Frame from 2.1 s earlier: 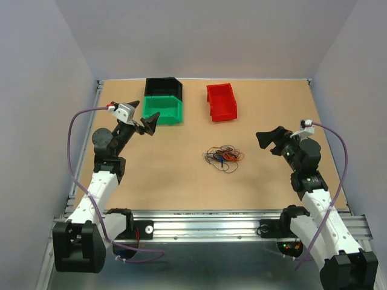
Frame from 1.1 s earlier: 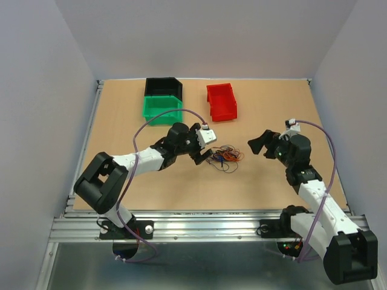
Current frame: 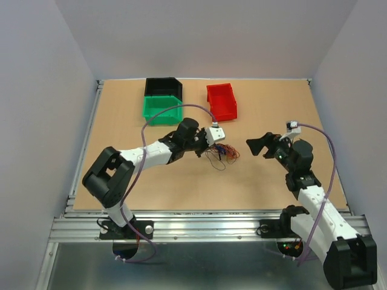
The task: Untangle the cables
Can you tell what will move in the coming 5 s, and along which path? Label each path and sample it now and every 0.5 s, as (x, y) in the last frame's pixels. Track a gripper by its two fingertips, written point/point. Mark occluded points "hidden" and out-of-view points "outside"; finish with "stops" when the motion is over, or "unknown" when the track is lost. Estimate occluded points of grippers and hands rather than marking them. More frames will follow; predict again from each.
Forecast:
orange cable: (230, 152) (214, 142) (204, 146) (191, 132) (181, 129) (191, 140) (197, 140) (230, 131) (241, 135) (221, 148) (208, 156)
thick black cable: (222, 150) (207, 140) (199, 141) (187, 129) (181, 128) (191, 138) (198, 137) (231, 129) (241, 134) (221, 146) (208, 152)
thin dark gray cable: (218, 156) (205, 147) (197, 146) (189, 133) (188, 133) (192, 138) (191, 134) (185, 117) (184, 128) (187, 158) (185, 168)
thin blue cable: (220, 151) (204, 140) (196, 139) (188, 128) (182, 128) (189, 136) (194, 135) (228, 128) (239, 133) (217, 146) (202, 153)
thin brown cable: (220, 152) (206, 141) (197, 141) (188, 131) (184, 129) (190, 137) (194, 137) (222, 130) (231, 134) (212, 145) (200, 158)
robot's left gripper: (213, 146)/(213, 146) (201, 135)/(201, 135) (195, 133)/(195, 133) (177, 119)/(177, 119) (184, 126)/(184, 126) (190, 135)/(190, 135) (180, 125)/(180, 125) (156, 110)/(156, 110) (146, 103)/(146, 103) (186, 122)/(197, 142) (200, 137)/(206, 153)
robot's right gripper: (246, 140)/(260, 140) (219, 139)/(232, 135) (202, 139)/(210, 132) (210, 130)/(216, 127) (202, 147)/(211, 137) (190, 151)/(196, 140) (199, 139)/(200, 138) (232, 132)/(233, 131) (258, 132)/(259, 132) (224, 151)/(224, 150) (212, 156)/(212, 156)

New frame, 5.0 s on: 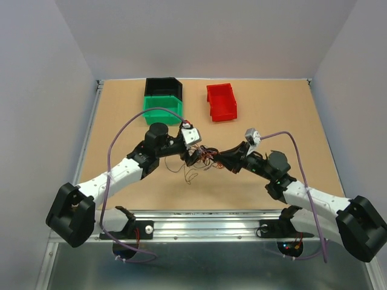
orange cable: (208, 156) (207, 153) (206, 153) (211, 146) (209, 150) (205, 156) (202, 162) (203, 164) (225, 154) (222, 158) (222, 158)
thick black cable: (209, 152) (204, 150) (204, 150) (199, 141) (198, 143) (197, 147) (197, 151) (194, 151) (216, 142) (221, 140) (221, 141)
thin dark gray cable: (185, 169) (187, 164) (186, 163) (186, 160) stops
thin blue cable: (203, 153) (201, 150) (200, 150) (193, 139) (192, 140) (194, 145) (194, 149) (192, 151) (205, 150) (208, 150) (207, 153)
thin brown cable: (200, 158) (199, 156) (198, 156) (193, 147) (193, 146) (193, 148) (193, 149) (193, 150) (204, 143) (201, 146) (202, 149)
robot's left gripper: (200, 136)/(206, 154) (206, 147)/(206, 147) (204, 146)/(204, 146) (193, 136)/(193, 136) (165, 113)/(165, 113) (179, 120)/(179, 120) (197, 138)/(197, 138) (199, 139)/(199, 139) (189, 125)/(198, 141) (195, 131)/(199, 152) (209, 146)/(210, 167)
robot's right gripper: (213, 156)/(213, 156) (208, 157)/(212, 148) (210, 160)/(213, 153) (221, 146)/(221, 146) (290, 140)/(290, 140) (231, 150)/(247, 144) (203, 162)/(211, 148) (197, 155)/(198, 152) (224, 135)/(224, 135) stops

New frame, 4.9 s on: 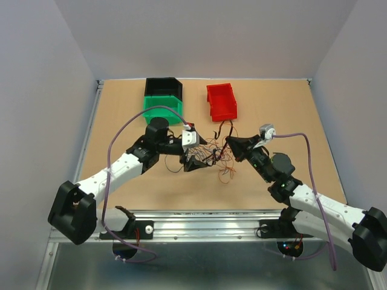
orange cable: (221, 158) (226, 156) (229, 140) (230, 147) (207, 156) (207, 162) (214, 157) (216, 152) (215, 151) (218, 152) (221, 152)
thick black cable: (221, 142) (223, 138) (236, 127) (240, 137) (214, 152) (210, 161) (223, 160) (212, 145) (209, 141) (214, 143) (220, 141)
thin blue cable: (207, 153) (210, 152) (177, 117) (176, 119) (189, 141) (191, 147) (199, 136) (175, 117) (190, 127) (202, 130) (217, 127)
thin brown cable: (201, 149) (204, 148) (189, 126) (189, 126) (193, 146) (193, 151) (200, 143) (185, 130) (195, 131) (200, 133) (205, 132)
robot's left gripper: (207, 144)/(208, 165) (214, 153)/(214, 153) (162, 111)/(162, 111) (159, 110)/(159, 110) (189, 136)/(189, 136) (193, 143)/(193, 143) (190, 133)/(190, 133) (160, 111)/(160, 111) (183, 123)/(183, 123) (191, 137)/(192, 137) (183, 120)/(192, 137)
robot's right gripper: (227, 136)/(227, 136) (227, 135)/(227, 135) (270, 132)/(270, 132) (272, 137)/(285, 141) (212, 158)/(225, 145) (201, 161)/(207, 148) (221, 140)/(221, 140) (292, 139)/(292, 139) (216, 151)/(232, 141) (204, 147)/(210, 141) (226, 131)/(226, 131)

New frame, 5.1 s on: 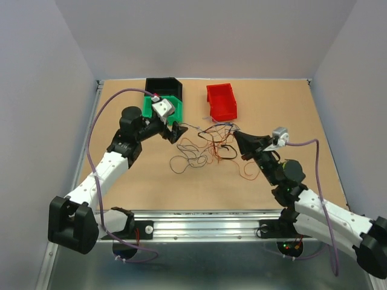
orange cable: (222, 152) (242, 166) (238, 168) stops
thick black cable: (221, 141) (239, 148) (233, 153) (227, 154) (225, 154) (223, 155) (222, 155) stops
thin dark gray cable: (189, 158) (212, 172) stops
thin blue cable: (220, 127) (250, 118) (232, 125) (216, 128) (210, 125) (206, 125) (203, 128) (202, 131) (202, 132) (202, 132) (204, 134)
thin brown cable: (206, 132) (239, 109) (223, 123) (204, 126) (201, 120) (200, 121) (196, 125) (195, 128) stops
robot's left gripper: (174, 112)/(187, 127) (151, 105)/(167, 113) (186, 122)/(194, 142) (191, 123)/(200, 138) (199, 120)/(208, 134) (203, 125)/(203, 125) (203, 132)/(203, 132) (201, 133)/(201, 133) stops
robot's right gripper: (235, 130)/(235, 130) (265, 132)/(265, 132) (243, 139)/(243, 139) (228, 136)/(228, 136) (222, 134)/(222, 134) (213, 135)/(214, 134) (215, 138)/(228, 131) (207, 152)/(219, 142) (205, 144)/(217, 136) (210, 139)/(223, 132) (203, 143)/(212, 137)

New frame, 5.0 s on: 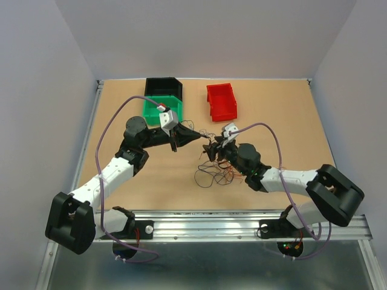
orange cable: (236, 169) (234, 164) (239, 155) (244, 150) stops
thick black cable: (221, 158) (223, 152) (233, 144) (238, 142) (235, 145) stops
thin blue cable: (204, 134) (195, 124) (144, 82) (114, 54) (155, 81) (191, 115) (206, 127) (219, 128) (235, 130) (240, 131) (241, 131)
thin brown cable: (195, 129) (193, 115) (155, 81) (134, 67) (170, 94) (191, 122) (196, 131) (203, 138) (203, 136) (206, 129) (210, 130)
robot's left gripper: (200, 135)/(200, 135) (176, 116)/(176, 116) (148, 74)/(148, 74) (111, 52)/(111, 52) (146, 78)/(146, 78) (184, 113)/(184, 113) (196, 124)/(196, 124) (196, 124)/(198, 135) (183, 109)/(194, 127) (192, 118)/(200, 138) (204, 127)/(213, 141)
robot's right gripper: (203, 144)/(213, 137) (212, 131)/(213, 131) (230, 116)/(230, 116) (259, 128)/(265, 130) (237, 135)/(253, 131) (218, 144)/(228, 133) (203, 140)/(210, 126) (208, 127)/(208, 127) (227, 121)/(227, 121) (234, 118)/(234, 118) (232, 118)/(232, 118)

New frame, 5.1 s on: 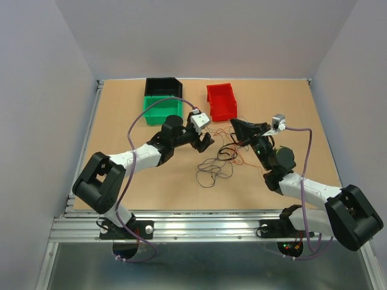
thin blue cable: (241, 131) (241, 130) (247, 130) (269, 135) (277, 137) (291, 121) (288, 101) (246, 95) (234, 102) (249, 100) (275, 96)
thin brown cable: (211, 130) (210, 127) (206, 124) (193, 121) (194, 122) (196, 127) (199, 133) (204, 143) (206, 148) (203, 144) (196, 135)
robot's left gripper: (204, 127)/(214, 140) (206, 117)/(212, 123) (194, 104)/(194, 104) (182, 105)/(182, 105) (177, 105)/(177, 105) (176, 109)/(176, 109) (199, 121)/(199, 121) (207, 124)/(207, 124) (212, 135)/(212, 135) (193, 119)/(193, 119) (188, 119)/(188, 119)
robot's right gripper: (232, 118)/(232, 118) (228, 119)/(228, 119) (245, 121)/(245, 121) (282, 133)/(282, 133) (299, 136)/(299, 136) outside (317, 79)/(317, 79) (258, 76)/(258, 76) (244, 81)/(244, 81) (260, 61)/(260, 61) (329, 60)/(329, 60)

